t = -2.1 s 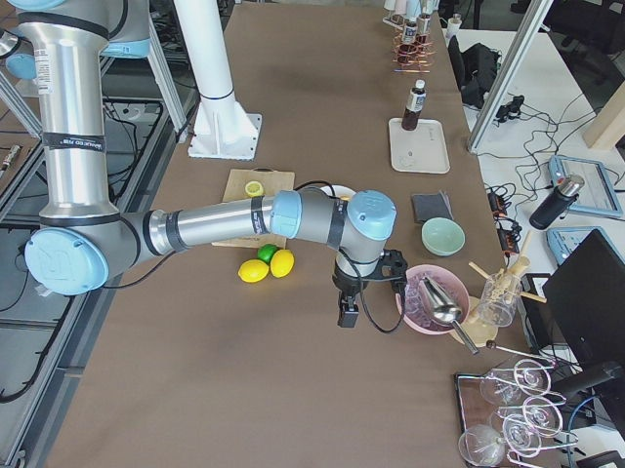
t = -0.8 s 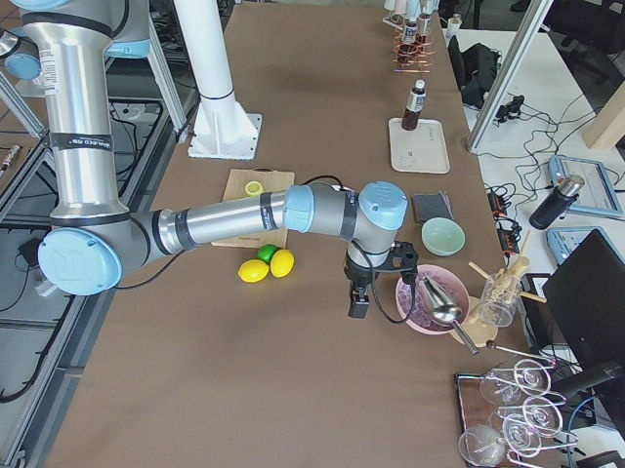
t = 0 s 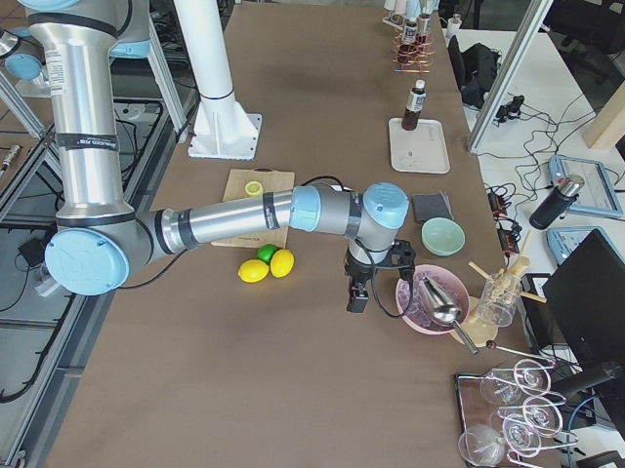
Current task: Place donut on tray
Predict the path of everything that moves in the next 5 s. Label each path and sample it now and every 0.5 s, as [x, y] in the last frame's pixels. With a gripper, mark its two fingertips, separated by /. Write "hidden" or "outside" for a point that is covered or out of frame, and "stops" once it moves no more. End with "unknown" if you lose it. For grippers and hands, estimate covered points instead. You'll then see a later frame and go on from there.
black gripper: [355, 311]/[355, 299] [354, 310]/[355, 298] [353, 308]/[354, 296] [353, 308]/[354, 296] [354, 311]/[354, 300] [353, 316]/[353, 304] [349, 321]/[349, 310] [348, 302]/[348, 291] [350, 265]/[350, 255] [346, 259]/[346, 248] [342, 253]/[342, 242]

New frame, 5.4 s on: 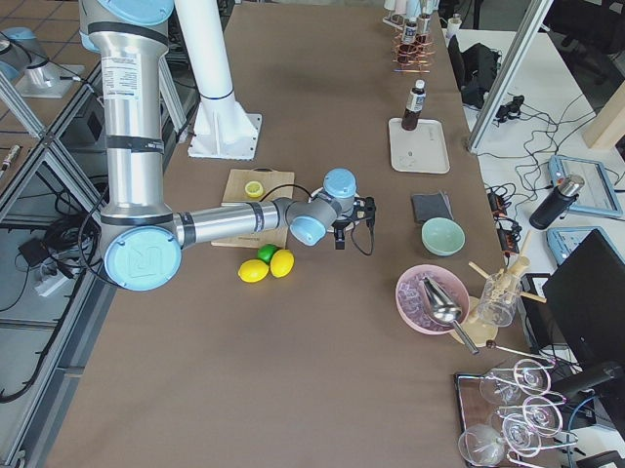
white plate: [335, 209] [335, 209] [334, 208] [333, 208] [336, 203] [353, 186] [371, 170] [392, 159] [413, 150] [424, 146] [423, 146]
golden twisted donut: hidden [342, 208] [341, 207] [340, 207] [339, 207] hidden hidden hidden hidden [431, 149] [430, 149]
black gripper: [340, 249]/[340, 238] [333, 243]/[333, 232] [332, 241]/[332, 232] [332, 239]/[332, 231] [335, 233]/[335, 227] [351, 218]/[351, 212] [369, 203]/[369, 197] [388, 188]/[389, 182] [404, 171]/[405, 166] [411, 161]/[413, 156] [410, 160]/[413, 154]

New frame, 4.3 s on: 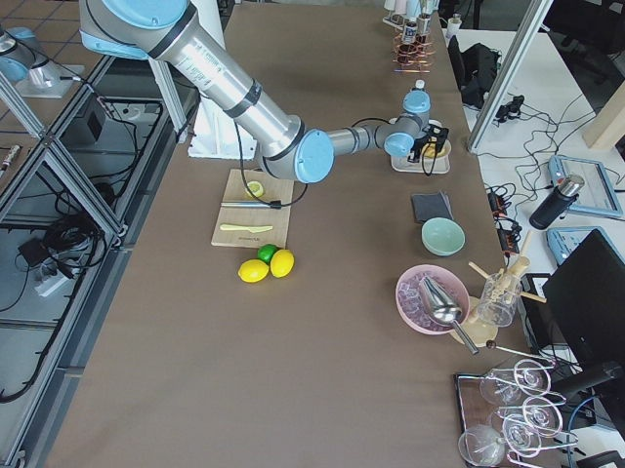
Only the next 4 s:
black gripper: [412, 161]/[414, 157] [409, 160]/[412, 155] [410, 161]/[414, 152] [404, 162]/[408, 152] [397, 163]/[401, 154] [380, 224]/[383, 214] [362, 286]/[365, 275] [349, 332]/[351, 320] [343, 344]/[345, 332]

